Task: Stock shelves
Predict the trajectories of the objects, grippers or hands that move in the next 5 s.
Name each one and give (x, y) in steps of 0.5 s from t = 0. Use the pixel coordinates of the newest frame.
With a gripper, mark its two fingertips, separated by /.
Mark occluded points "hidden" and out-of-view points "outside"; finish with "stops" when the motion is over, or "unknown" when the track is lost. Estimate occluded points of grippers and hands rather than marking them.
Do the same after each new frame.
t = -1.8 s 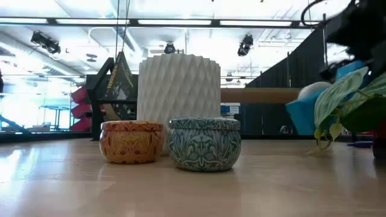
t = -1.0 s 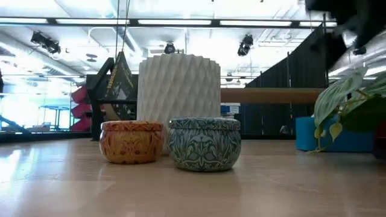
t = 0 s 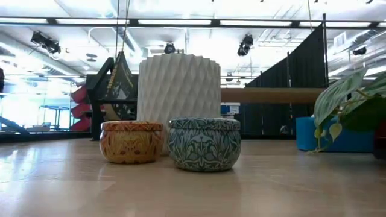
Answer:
thin white magazine: hidden hidden hidden hidden (173, 59) (125, 45) (74, 59) (46, 112) (41, 146) (43, 154) (43, 154)
white textured vase: (179, 105) (179, 105) (179, 105) (179, 105) (179, 105) (179, 105) (190, 104) (196, 104) stops
left gripper: outside (169, 54)/(186, 53) (174, 48)/(186, 47) (179, 41)/(187, 40) (175, 33)/(180, 31) (135, 20)/(140, 18) (91, 41)/(95, 38) (57, 99)/(63, 97) (24, 122)/(41, 114) (44, 61)/(70, 54) outside

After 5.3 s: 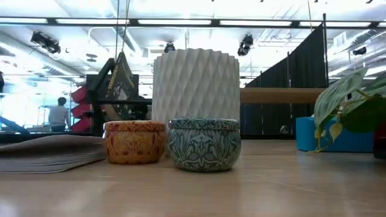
left gripper: outside outside (131, 63)/(145, 61) (129, 61)/(143, 60) (126, 58)/(139, 57) (124, 57)/(138, 55) (123, 58)/(140, 56) (123, 60)/(142, 58) (125, 59)/(143, 57) (119, 50)/(137, 49) (115, 58)/(130, 59)

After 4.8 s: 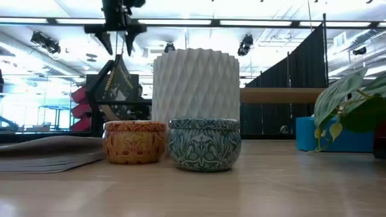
thin white magazine: (43, 154) (43, 154) (43, 154) (43, 154) (43, 154) (44, 155) (46, 158) (47, 158) stops
thick dark paperback book: (118, 93) (120, 92) (125, 68) (133, 23) (84, 14) (70, 49) (75, 66) (53, 118) (46, 138) (47, 142) (48, 141)
orange patterned tin: (134, 142) (134, 142) (134, 142) (134, 142) (134, 142) (135, 142) (137, 142) (139, 142) (142, 142) stops
left gripper: (112, 55)/(130, 57) (119, 61)/(130, 62) outside outside outside (101, 14)/(109, 13) outside (71, 98)/(79, 95) (46, 119)/(60, 114) (9, 118)/(36, 110) outside

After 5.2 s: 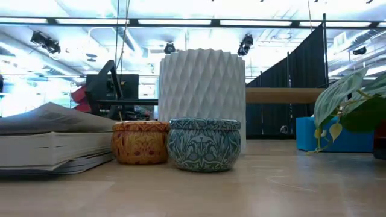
left gripper: outside outside (103, 25)/(104, 23) (107, 44)/(108, 42) (109, 78)/(110, 76) (107, 92)/(109, 90) stops
right gripper: outside outside (308, 1)/(309, 0) (300, 18)/(301, 16) (293, 50)/(294, 47) (291, 64)/(293, 61) stops

